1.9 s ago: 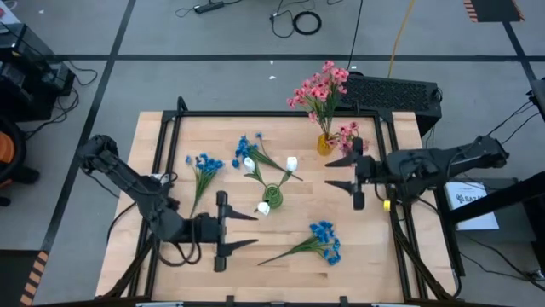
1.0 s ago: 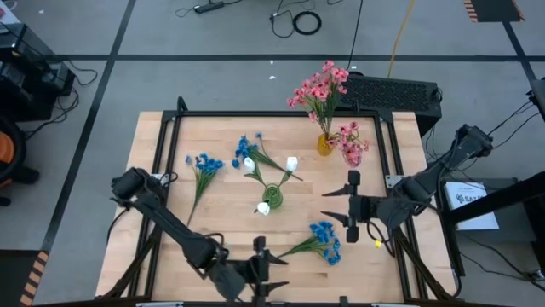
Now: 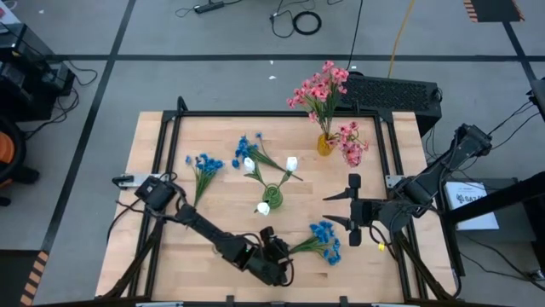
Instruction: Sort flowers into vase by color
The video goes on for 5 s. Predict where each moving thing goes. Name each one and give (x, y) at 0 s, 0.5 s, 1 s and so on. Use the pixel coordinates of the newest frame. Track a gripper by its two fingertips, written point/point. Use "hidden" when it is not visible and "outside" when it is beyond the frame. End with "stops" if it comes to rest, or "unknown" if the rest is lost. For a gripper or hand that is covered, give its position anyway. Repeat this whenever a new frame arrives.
blue flower bunch: (314, 245) (314, 245) (313, 244) (314, 250) (322, 260) (305, 254) (293, 254) (266, 258) (267, 261) (272, 262) (270, 255)
robot's left gripper: (289, 245)/(293, 259) (287, 245)/(290, 257) (285, 248)/(286, 252) (287, 253)/(287, 253) (284, 258)/(284, 259) (262, 246)/(262, 248) (259, 243)/(259, 244) (252, 246)/(252, 247) (257, 250)/(257, 252) (262, 249)/(262, 250) (262, 246)/(261, 250)
robot's right gripper: (323, 216)/(323, 201) (323, 216)/(323, 201) (323, 216)/(323, 201) (324, 215)/(324, 200) (333, 199)/(335, 183) (330, 198)/(333, 183) (314, 224)/(314, 207) (286, 250)/(283, 231) (253, 256)/(252, 238) (252, 253)/(252, 245) (254, 246)/(254, 246)

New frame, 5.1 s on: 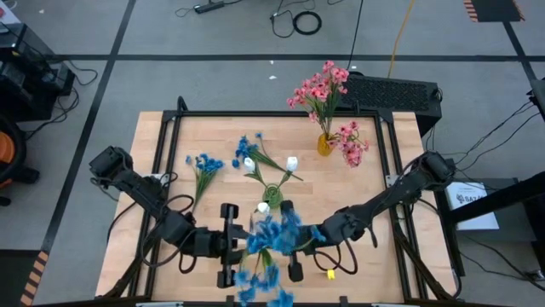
blue flower bunch: (270, 253) (255, 232) (248, 229) (246, 229) (246, 229) (250, 235) (215, 230) (190, 240) (183, 246) (183, 251) (174, 235)
robot's left gripper: (261, 241)/(261, 250) (253, 218)/(258, 235) (266, 218)/(270, 235) (262, 219)/(265, 236) (264, 218)/(266, 229) (266, 227)/(266, 228) (238, 227)/(238, 228) (210, 238)/(210, 239) (204, 245)/(204, 246) (210, 253)/(210, 254) (206, 233)/(207, 234)
robot's right gripper: (256, 244)/(256, 244) (265, 233)/(265, 233) (264, 230)/(264, 229) (264, 229)/(264, 229) (264, 229)/(264, 229) (264, 230)/(264, 230) (270, 243)/(269, 223) (282, 253)/(280, 233) (287, 262)/(284, 242) (290, 268)/(286, 248) (290, 268)/(286, 248)

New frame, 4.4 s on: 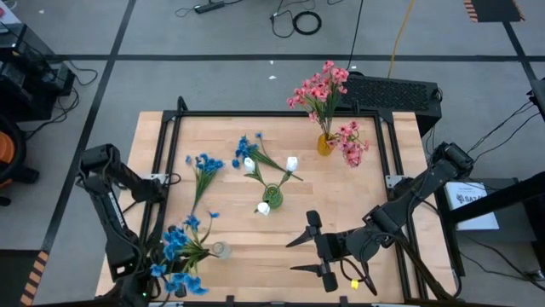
blue flower bunch: (185, 254) (176, 238) (166, 222) (158, 223) (174, 235) (188, 246) (189, 250) (188, 251) (190, 257) (191, 260) (193, 253)
robot's left gripper: (209, 252)/(209, 253) (207, 242)/(208, 243) (196, 207)/(196, 208) (185, 215)/(185, 216) (201, 232)/(201, 233) (210, 245)/(210, 246) (210, 245)/(210, 246) (210, 244)/(210, 248) (211, 248)/(210, 255) (210, 252)/(208, 266) (207, 244)/(205, 261)

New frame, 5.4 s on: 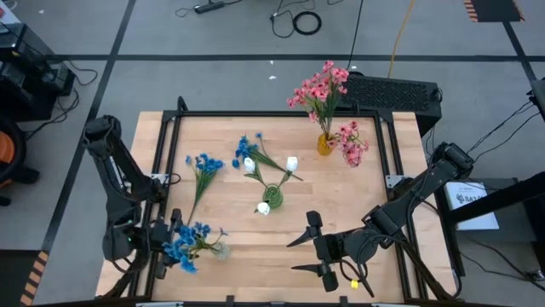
robot's left gripper: (203, 238)/(198, 257) (200, 245)/(193, 264) (193, 252)/(181, 272) (200, 237)/(190, 258) (191, 233)/(177, 253) (185, 164)/(185, 181) (184, 159)/(188, 170) (198, 147)/(203, 159) (208, 147)/(216, 157) (202, 159)/(213, 168) (195, 174)/(206, 181)
robot's right gripper: (291, 267)/(287, 247) (292, 267)/(288, 247) (292, 267)/(288, 247) (292, 267)/(288, 247) (292, 267)/(288, 247) (294, 266)/(290, 246) (296, 255)/(292, 236) (306, 248)/(302, 229) stops

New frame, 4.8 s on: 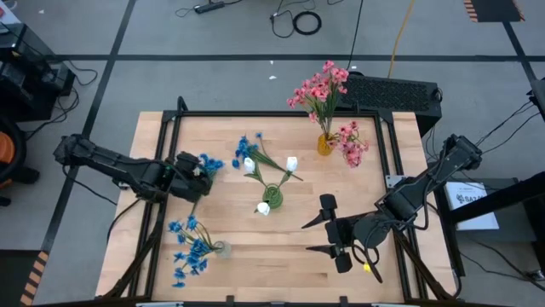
blue flower bunch: (203, 178) (203, 178) (203, 178) (203, 178) (204, 178) (205, 169) (205, 155) (210, 141) (220, 147) (225, 197) (227, 234)
robot's left gripper: (196, 166)/(208, 173) (191, 180)/(203, 186) (191, 187)/(203, 193) (190, 191)/(202, 198) (193, 193)/(200, 196) (195, 187)/(195, 188) (199, 175)/(200, 175) (201, 153)/(202, 154) (219, 155)/(220, 156) (230, 209)/(229, 211) (234, 238)/(234, 241)
robot's right gripper: (306, 248)/(302, 229) (304, 245)/(300, 226) (299, 243)/(297, 224) (298, 243)/(296, 224) (298, 243)/(296, 224) (298, 243)/(296, 224) (298, 243)/(296, 224) (298, 243)/(296, 224) (290, 246)/(288, 226) (276, 256)/(274, 234) (254, 252)/(253, 229)

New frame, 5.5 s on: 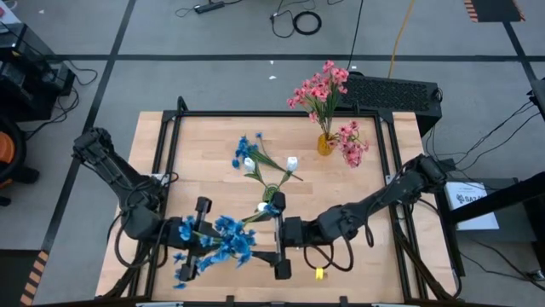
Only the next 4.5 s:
blue flower bunch: (228, 239) (232, 237) (243, 226) (245, 222) (247, 222) (258, 227) (254, 252) (240, 253) (236, 249) (238, 258)
robot's left gripper: (234, 243)/(233, 245) (237, 240)/(236, 242) (245, 230)/(244, 232) (245, 232)/(245, 234) (243, 226)/(242, 241) (227, 233)/(224, 257) (223, 227)/(222, 250) (205, 214)/(208, 234) (200, 173)/(204, 189) (210, 184)/(211, 195)
robot's right gripper: (243, 250)/(242, 221) (242, 249)/(240, 220) (239, 242)/(237, 214) (238, 233)/(237, 221) (237, 226)/(237, 225) (251, 235)/(251, 235) (246, 272)/(246, 272) (230, 257)/(230, 256) (228, 251)/(228, 251) (236, 265)/(236, 264)

